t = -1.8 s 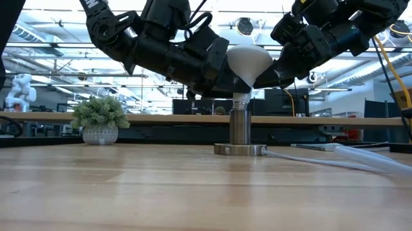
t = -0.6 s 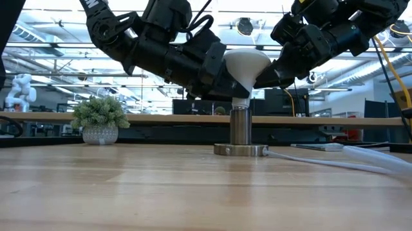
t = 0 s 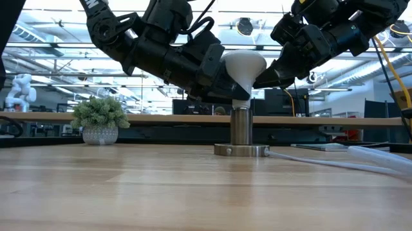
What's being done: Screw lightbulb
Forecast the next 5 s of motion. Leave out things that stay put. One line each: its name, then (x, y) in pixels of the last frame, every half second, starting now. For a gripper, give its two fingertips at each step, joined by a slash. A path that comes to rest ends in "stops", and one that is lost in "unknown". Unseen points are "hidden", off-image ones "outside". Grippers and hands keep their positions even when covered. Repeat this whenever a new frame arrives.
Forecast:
robot's left gripper: (239, 101)/(247, 96) (237, 101)/(249, 95) (240, 94)/(251, 89) (242, 91)/(253, 86) (240, 94)/(253, 84) (241, 93)/(253, 85) (241, 93)/(253, 85) (241, 93)/(253, 84) (240, 95)/(252, 89) (237, 100)/(248, 94) (220, 97)/(230, 92)

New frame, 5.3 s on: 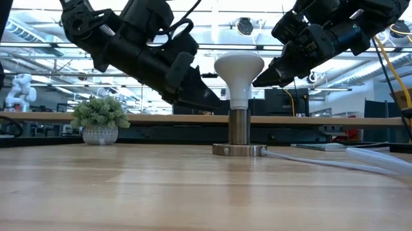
robot's left gripper: (214, 108)/(221, 104) (215, 105)/(223, 101) (223, 89)/(232, 80) (223, 88)/(233, 75) (223, 87)/(233, 72) (222, 82)/(229, 74) (234, 89)/(235, 88) (234, 91)/(235, 90) stops
robot's right gripper: (260, 80)/(255, 84) (260, 80)/(255, 84) (260, 80)/(255, 84) (260, 80)/(255, 84) (260, 80)/(255, 84) (260, 80)/(255, 84) (260, 80)/(255, 84) (264, 87)/(259, 91) (298, 131)/(296, 132) (281, 107)/(281, 107) (268, 109)/(268, 109)

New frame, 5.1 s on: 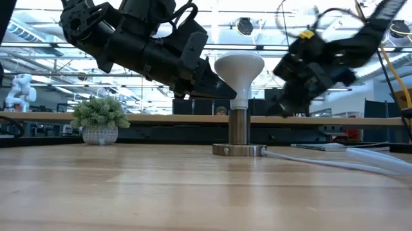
robot's left gripper: (234, 94)/(234, 94) (234, 96)/(234, 95) (233, 96)/(234, 96) (234, 97)/(235, 96) (233, 99)/(234, 98) (232, 101)/(233, 100) (232, 101)/(232, 101) (229, 106)/(229, 106) (231, 101)/(232, 101) (228, 104)/(229, 104) (229, 104)/(229, 104)
robot's right gripper: (265, 112)/(265, 112) (250, 118)/(250, 118) (254, 116)/(254, 116) (249, 100)/(249, 100) (251, 102)/(251, 102) (249, 101)/(249, 101) (247, 103)/(247, 103) (254, 102)/(254, 102) (248, 107)/(248, 107) (260, 103)/(260, 103) (247, 103)/(247, 103)

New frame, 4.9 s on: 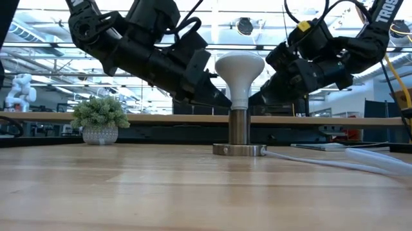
white light bulb: (239, 78) (239, 77) (241, 77) (243, 76) (245, 75) (246, 73) (244, 71) (247, 69) (247, 69) (247, 69) (237, 72)
robot's left gripper: (229, 104)/(230, 104) (227, 104)/(228, 104) (226, 111)/(227, 111) (229, 104)/(230, 104) (232, 102)/(233, 101) (230, 100)/(231, 100) (228, 109)/(229, 109) (229, 109)/(230, 108) (222, 118)/(222, 118) (207, 140)/(207, 139) (207, 138)/(208, 138)
robot's right gripper: (246, 102)/(246, 102) (250, 101)/(250, 101) (252, 105)/(252, 105) (254, 102)/(254, 102) (251, 108)/(251, 108) (254, 102)/(254, 102) (260, 118)/(260, 118) (280, 132)/(280, 132) (284, 130)/(284, 130) (299, 144)/(299, 144) (272, 159)/(272, 159)

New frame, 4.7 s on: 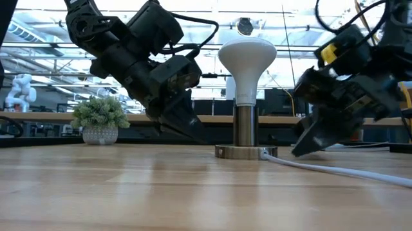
white light bulb: (247, 69) (230, 74) (224, 77) stops
metal lamp base with cord: (246, 136) (228, 135) (222, 135) stops
robot's left gripper: (206, 140)/(206, 139) (208, 141)/(208, 141) (208, 141)/(209, 140) (212, 114)/(212, 114) (218, 100)/(218, 99) (187, 81)/(187, 81) (188, 87)/(188, 87) (189, 83)/(189, 83) (188, 88)/(188, 88) stops
robot's right gripper: (297, 153)/(297, 153) (260, 156)/(260, 156) (263, 151)/(263, 151) (265, 109)/(265, 109) (265, 101)/(265, 101) (275, 110)/(275, 110) (272, 113)/(272, 113) (273, 114)/(273, 114) (273, 114)/(273, 114) (286, 121)/(286, 121) (306, 107)/(306, 107)

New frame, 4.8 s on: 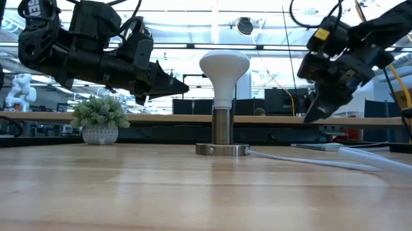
robot's left gripper: (188, 88)/(188, 88) (188, 89)/(188, 88) (189, 82)/(189, 82) (189, 81)/(189, 81) (189, 81)/(189, 81) (189, 83)/(189, 83) (193, 100)/(193, 100) (195, 120)/(195, 120) (170, 112)/(170, 112) (183, 105)/(183, 105) (201, 113)/(201, 113)
robot's right gripper: (306, 121)/(306, 121) (308, 94)/(308, 94) (310, 94)/(310, 94) (305, 91)/(305, 91) (306, 91)/(306, 91) (306, 91)/(306, 91) (302, 94)/(302, 94) (303, 96)/(303, 96) (310, 107)/(310, 107) (308, 104)/(308, 104) (299, 85)/(299, 85)

